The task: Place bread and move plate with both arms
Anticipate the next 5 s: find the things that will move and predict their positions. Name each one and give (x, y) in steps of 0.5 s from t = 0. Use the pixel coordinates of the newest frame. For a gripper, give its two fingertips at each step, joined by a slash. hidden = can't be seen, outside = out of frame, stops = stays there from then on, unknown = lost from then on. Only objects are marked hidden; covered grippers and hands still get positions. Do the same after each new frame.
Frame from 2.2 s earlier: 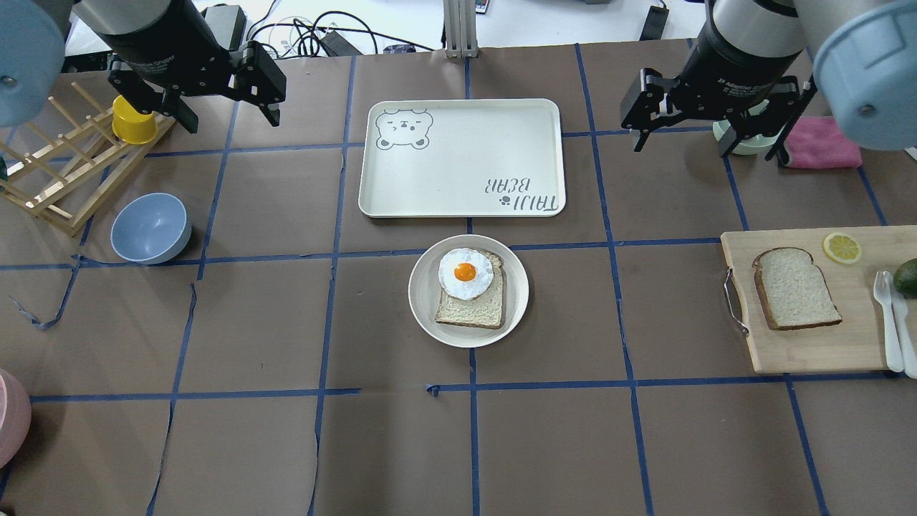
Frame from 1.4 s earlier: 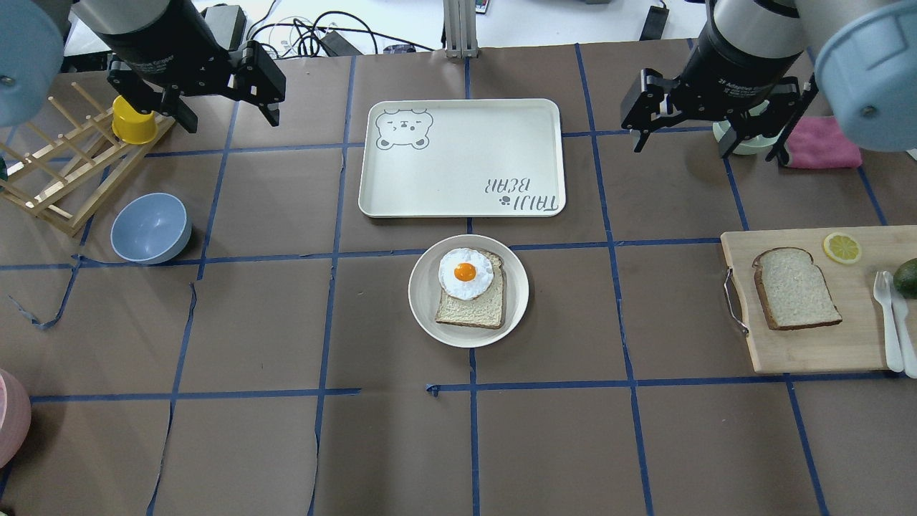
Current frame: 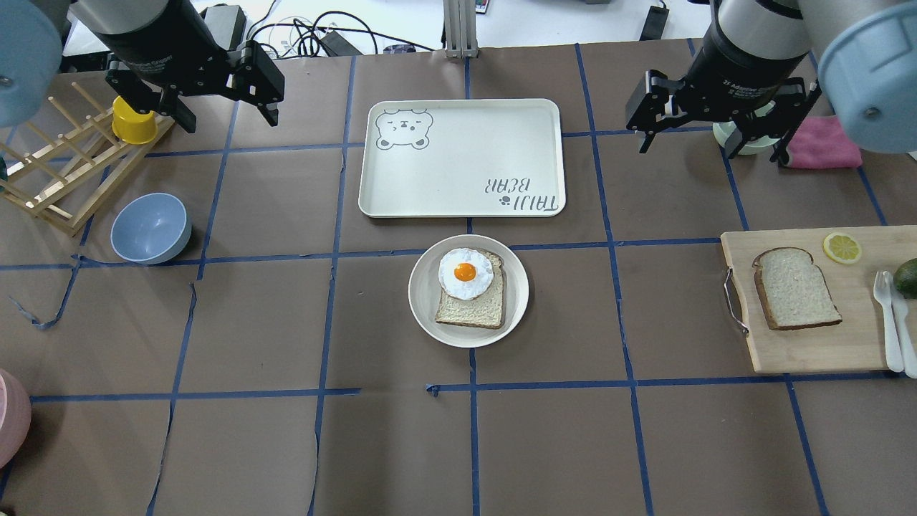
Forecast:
robot's right gripper: (645, 146)/(724, 152) (643, 147)/(721, 153) (644, 148)/(723, 154) (646, 148)/(724, 153) (687, 156)/(763, 164) (751, 212)/(824, 226) (767, 252)/(826, 265) (755, 264)/(795, 274) (749, 261)/(789, 272) (750, 260)/(785, 270) (757, 263)/(773, 268)

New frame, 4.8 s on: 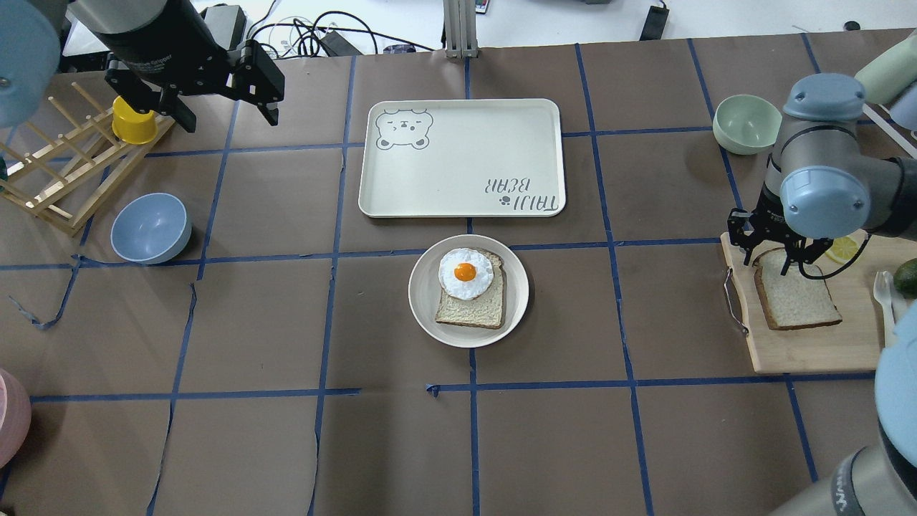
plain bread slice: (795, 288) (797, 286) (798, 284) (794, 278) (773, 264) (743, 253) (638, 271) (556, 289) (507, 291) (483, 287) (475, 288)
robot's right gripper: (750, 260)/(783, 270) (758, 264)/(772, 267) (768, 258)/(770, 259) (780, 244)/(782, 245) (776, 229)/(779, 229) (735, 214)/(737, 214) (640, 228)/(641, 228) (548, 249)/(550, 250) (499, 252)/(500, 253) (481, 249)/(482, 250) (465, 243)/(466, 245)

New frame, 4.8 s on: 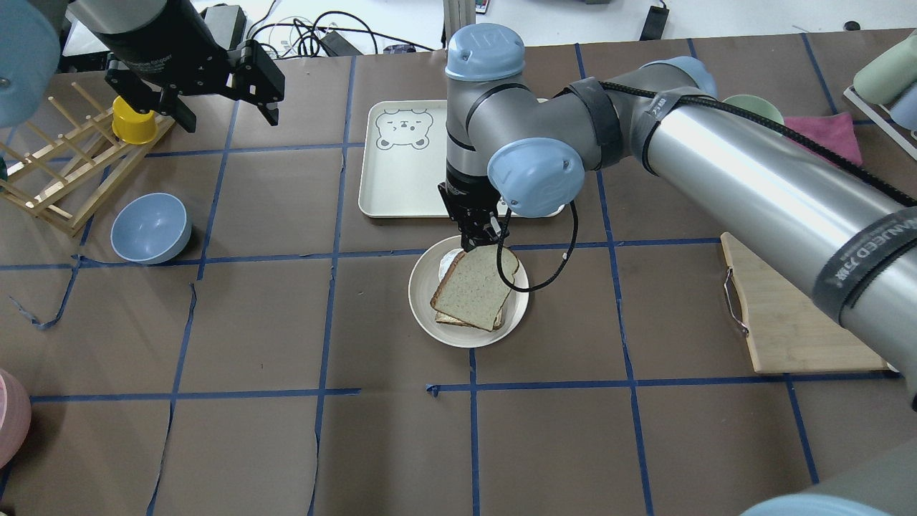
robot's left gripper: (197, 126)/(273, 119) (197, 126)/(273, 119) (197, 126)/(273, 120) (202, 133)/(277, 127) (224, 167)/(294, 162) (258, 203)/(323, 201) (297, 231)/(355, 229) (340, 251)/(394, 248) (367, 275)/(418, 273) (380, 288)/(426, 286) (399, 290)/(414, 290)
robot's right gripper: (471, 246)/(472, 247) (460, 238)/(464, 243) (453, 217)/(473, 237) (495, 181)/(537, 212) (550, 179)/(612, 204) (615, 186)/(689, 194) (627, 183)/(704, 186) (628, 184)/(705, 180) (629, 184)/(706, 180) (629, 179)/(706, 175) (626, 176)/(703, 172)

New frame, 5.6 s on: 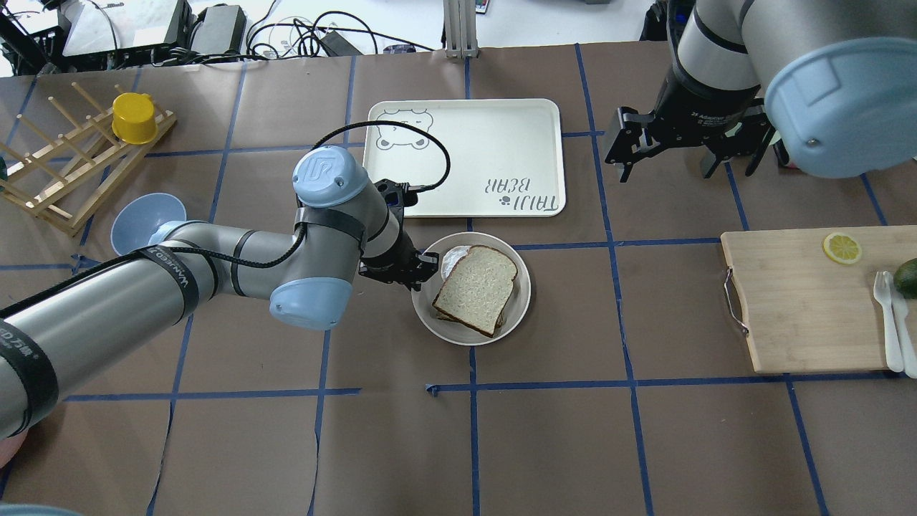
plain bread slice: (476, 290) (481, 253) (484, 216) (467, 171) (461, 153) stops
round white plate: (471, 288) (475, 253) (477, 218) (462, 174) (459, 155) stops
bread slice with egg topping: (474, 288) (478, 253) (480, 216) (465, 173) (461, 155) stops
fried egg: (468, 269) (471, 235) (471, 199) (456, 158) (454, 141) stops
robot's left gripper: (414, 285)/(417, 284) (420, 269)/(423, 269) (420, 222)/(422, 222) (406, 176)/(408, 176) (408, 159)/(410, 159) (401, 160)/(416, 155) (377, 152)/(418, 136) (331, 147)/(387, 130) (263, 169)/(335, 156) (242, 162)/(313, 163) (240, 139)/(311, 142)

